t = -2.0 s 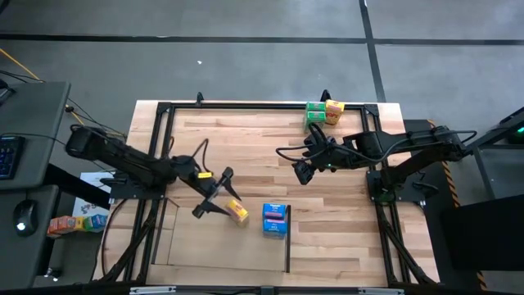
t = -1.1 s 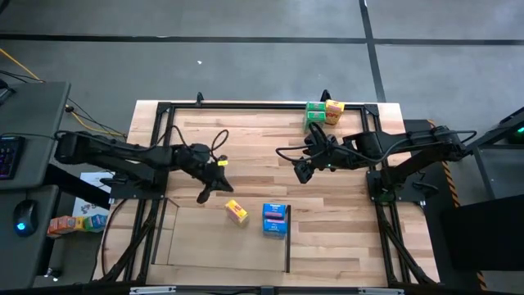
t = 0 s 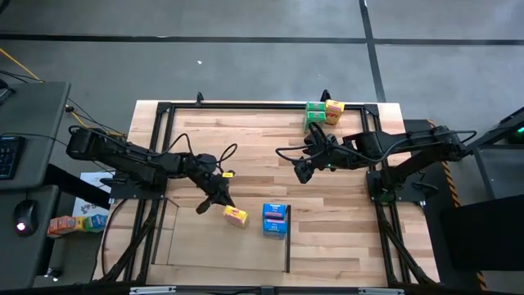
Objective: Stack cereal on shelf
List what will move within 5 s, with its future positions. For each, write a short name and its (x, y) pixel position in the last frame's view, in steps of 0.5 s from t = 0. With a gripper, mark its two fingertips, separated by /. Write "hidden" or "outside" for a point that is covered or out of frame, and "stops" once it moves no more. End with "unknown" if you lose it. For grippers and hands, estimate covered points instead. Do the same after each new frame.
robot's left gripper: (234, 208)/(234, 208) (222, 209)/(222, 209) (209, 214)/(209, 214) (215, 219)/(215, 219) (222, 221)/(222, 221) (228, 221)/(228, 221) (222, 210)/(222, 210) (225, 163)/(225, 163) (228, 151)/(228, 151) (229, 144)/(229, 144) (229, 144)/(229, 144)
robot's right gripper: (292, 162)/(302, 152) (292, 162)/(302, 152) (292, 161)/(302, 152) (292, 161)/(302, 152) (292, 160)/(302, 151) (292, 160)/(302, 151) (292, 159)/(303, 150) (321, 111)/(335, 114) (335, 103)/(346, 97) (335, 110)/(344, 102) (332, 114)/(339, 105)

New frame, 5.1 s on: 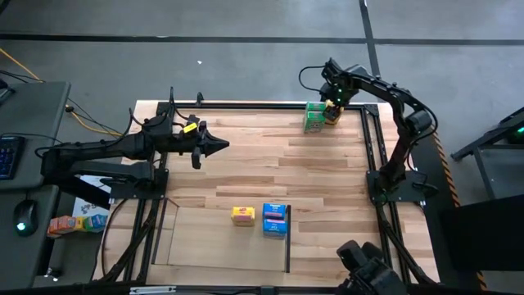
yellow cereal box: (333, 112) (327, 117) (321, 122) (315, 126) (277, 163) (259, 166) (258, 173) (256, 176) (252, 174) (247, 170) (218, 168)
robot's left gripper: (229, 144)/(229, 144) (229, 144)/(229, 144) (229, 140)/(229, 140) (228, 145)/(227, 151) (225, 146)/(219, 158) (233, 150)/(231, 163) (247, 164)/(244, 177) (250, 162)/(248, 176) (249, 168)/(245, 182) (244, 171)/(242, 177) (214, 160)/(210, 166)
robot's right gripper: (333, 115)/(339, 105) (335, 114)/(338, 110) (347, 104)/(351, 101) (320, 127)/(323, 125) (276, 170)/(278, 166) (266, 164)/(268, 159) (262, 172)/(263, 168) (261, 178)/(262, 173) (257, 175)/(258, 170) (261, 177)/(264, 166) (285, 155)/(293, 141)

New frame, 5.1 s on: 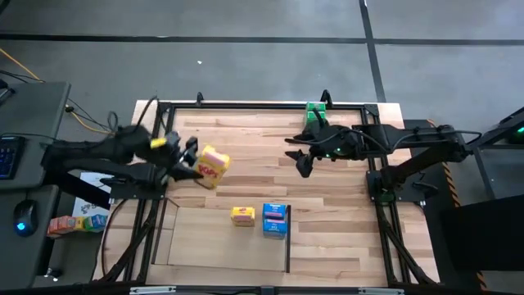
yellow cereal box: (210, 167) (210, 209) (227, 221) (232, 219) (234, 215) (236, 214) (240, 218) (237, 239) (244, 237) (246, 230) (246, 230)
robot's left gripper: (209, 169)/(205, 175) (209, 209)/(204, 215) (223, 225)/(217, 232) (231, 216)/(228, 223) (233, 213)/(230, 220) (233, 212)/(229, 221) (234, 211)/(226, 226) (214, 179)/(205, 199) (212, 169)/(206, 188) stops
robot's right gripper: (285, 152)/(293, 139) (281, 152)/(290, 140) (261, 149)/(268, 141) (242, 202)/(247, 185) (233, 218)/(238, 201) (237, 213)/(240, 204) (245, 209)/(246, 205) (238, 232)/(238, 228) (241, 235)/(241, 231) (246, 234)/(246, 230) (245, 236)/(246, 231)

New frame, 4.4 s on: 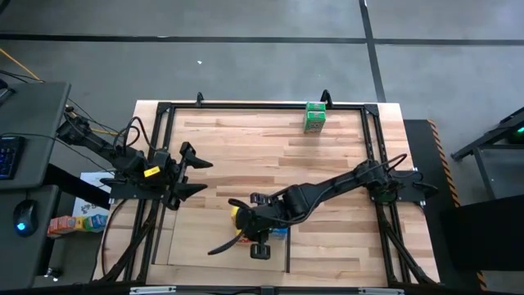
robot's left gripper: (212, 166)/(207, 186) (212, 165)/(207, 184) (213, 164)/(208, 183) (212, 164)/(208, 183) (212, 164)/(208, 183) (212, 161)/(209, 179) (213, 161)/(209, 179) (213, 161)/(209, 179) (212, 161)/(209, 179) (204, 152)/(202, 170) (204, 154)/(202, 171)
robot's right gripper: (245, 234)/(245, 230) (245, 237)/(245, 232) (244, 235)/(245, 228) (244, 238)/(245, 224) (256, 244)/(255, 230) (264, 243)/(264, 243) (259, 239)/(259, 239) (254, 234)/(254, 234) (257, 234)/(257, 234) (276, 162)/(278, 158) (309, 128)/(318, 115)

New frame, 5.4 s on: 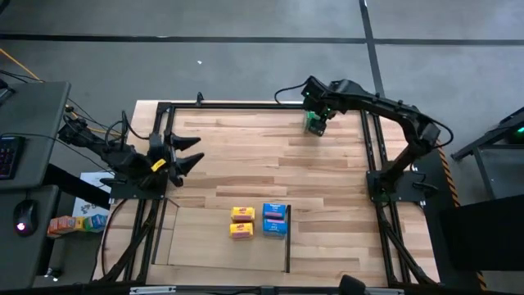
robot's right gripper: (316, 123)/(323, 110) (315, 124)/(321, 110) (314, 125)/(318, 111) (315, 127)/(318, 112) (316, 130)/(318, 116) (317, 128)/(319, 113) (316, 124)/(317, 109) (314, 126)/(316, 112) (312, 129)/(314, 115) (311, 134)/(312, 120) (308, 136)/(309, 122)

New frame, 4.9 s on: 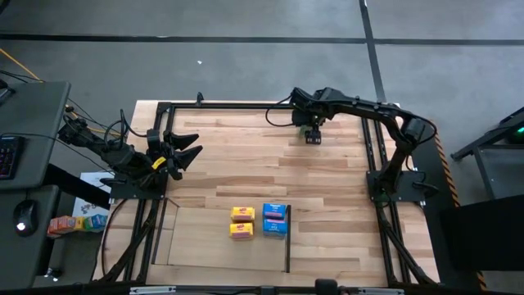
green cereal box: (309, 129) (304, 134) (304, 133) (304, 132) (303, 133) (303, 134) (303, 132) (286, 139) (246, 159) (230, 171) (231, 176)
robot's left gripper: (199, 136)/(202, 146) (199, 136)/(202, 147) (199, 136)/(202, 147) (199, 136)/(202, 147) (200, 138)/(202, 149) (201, 140)/(203, 152) (201, 141)/(203, 153) (175, 110)/(184, 115) (170, 113)/(171, 124) (199, 153)/(198, 169) (225, 170)/(226, 185)
robot's right gripper: (309, 135)/(310, 121) (306, 137)/(306, 124) (306, 135)/(307, 121) (303, 132)/(303, 118) (302, 135)/(302, 122) (305, 137)/(305, 125) (306, 135)/(306, 128) (295, 140)/(297, 135) (244, 166)/(246, 160) (238, 175)/(240, 170) (237, 178)/(239, 172)

